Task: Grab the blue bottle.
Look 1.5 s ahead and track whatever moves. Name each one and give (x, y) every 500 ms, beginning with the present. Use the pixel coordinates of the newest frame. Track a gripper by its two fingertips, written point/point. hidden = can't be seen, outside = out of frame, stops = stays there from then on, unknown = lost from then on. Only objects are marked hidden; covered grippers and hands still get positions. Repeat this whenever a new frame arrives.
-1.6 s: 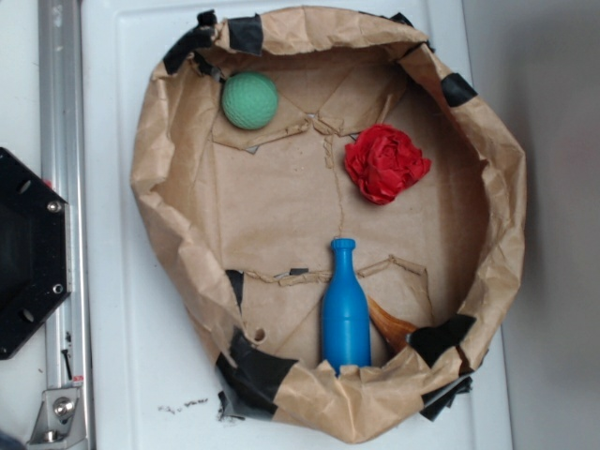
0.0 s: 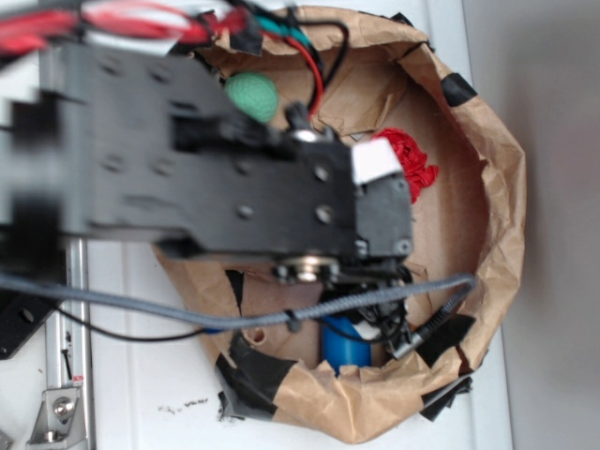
blue plastic bottle: (346, 317) (333, 328) (336, 339) (309, 250)
orange-brown seashell: (398, 332) (407, 341) (427, 336) (428, 321)
black robot gripper: (349, 199)/(349, 289) (346, 264)/(342, 350) (373, 317)/(367, 354) (361, 234)/(358, 267)

